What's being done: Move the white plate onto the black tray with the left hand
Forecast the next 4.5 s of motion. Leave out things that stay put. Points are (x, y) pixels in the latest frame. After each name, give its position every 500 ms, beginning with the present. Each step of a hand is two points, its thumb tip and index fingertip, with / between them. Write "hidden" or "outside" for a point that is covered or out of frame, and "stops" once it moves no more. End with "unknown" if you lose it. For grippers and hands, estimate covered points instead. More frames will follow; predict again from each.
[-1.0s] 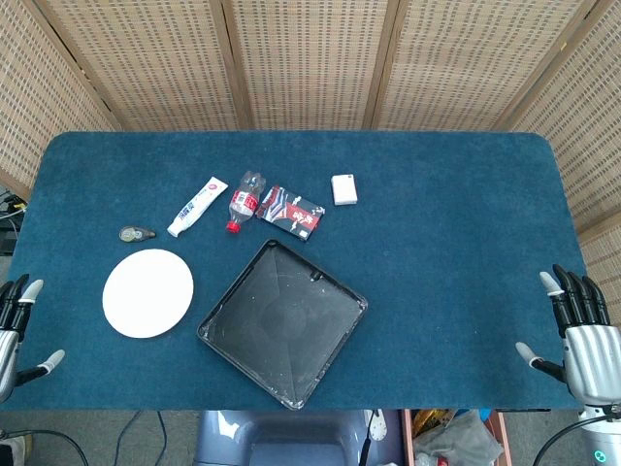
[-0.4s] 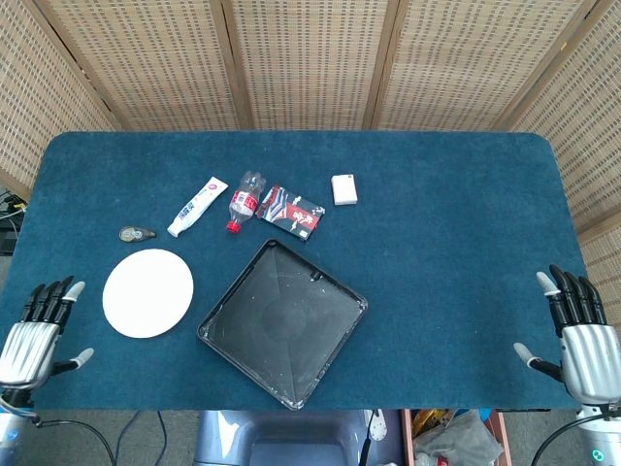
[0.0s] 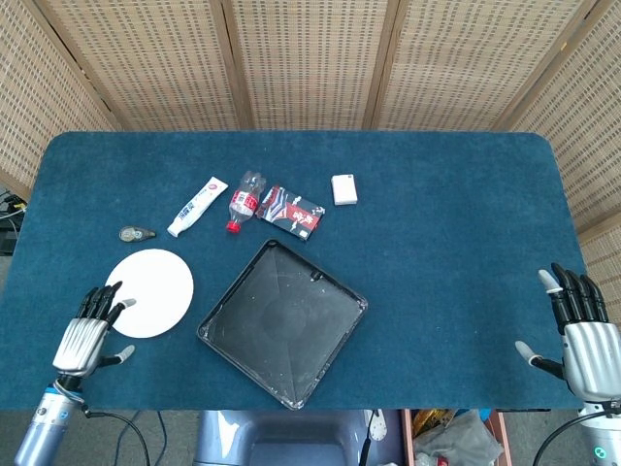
white round plate: (147, 293) (147, 293) (148, 291) (145, 280) (152, 258) (222, 267) (284, 299) stops
left robot hand: (132, 348)/(134, 301) (136, 343)/(137, 302) (134, 335)/(136, 306) (128, 320)/(127, 308) (132, 302)/(133, 291) (187, 307)/(193, 296) (245, 327)/(256, 316) (242, 326)/(265, 291) (166, 306)/(178, 244) (97, 294)/(88, 223)
right robot hand: (517, 343)/(540, 271) (518, 343)/(541, 271) (518, 342)/(542, 270) (518, 342)/(542, 270) (516, 339)/(538, 268) (519, 332)/(543, 262) (527, 327)/(552, 257) (527, 328)/(553, 258) (522, 331)/(546, 261) (518, 334)/(540, 264)

